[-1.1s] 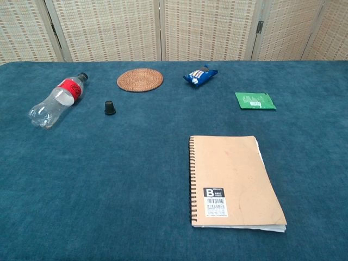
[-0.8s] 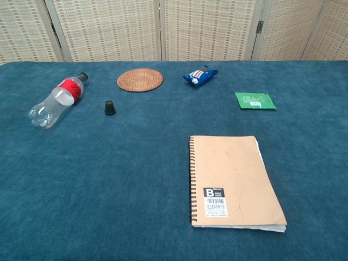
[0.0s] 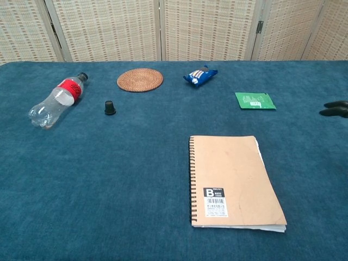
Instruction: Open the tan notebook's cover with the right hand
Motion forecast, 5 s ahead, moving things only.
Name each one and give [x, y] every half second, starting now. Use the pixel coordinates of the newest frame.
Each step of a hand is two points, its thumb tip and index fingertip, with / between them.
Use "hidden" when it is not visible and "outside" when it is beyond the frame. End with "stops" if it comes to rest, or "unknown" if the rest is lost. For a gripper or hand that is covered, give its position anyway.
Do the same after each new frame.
tan spiral notebook: [232, 184] [232, 184] [232, 184] [232, 184] [232, 184] [231, 182] [225, 175] [207, 174] [190, 181] stops
five-fingered robot hand: [347, 175]/[320, 113] [293, 176]/[265, 123] [280, 176]/[253, 125] [276, 176]/[250, 126] [269, 177]/[245, 127] [260, 172]/[240, 123] [238, 157]/[214, 102] [192, 146]/[167, 91] [147, 157]/[125, 114] [158, 150]/[135, 109] [203, 108]/[177, 49]

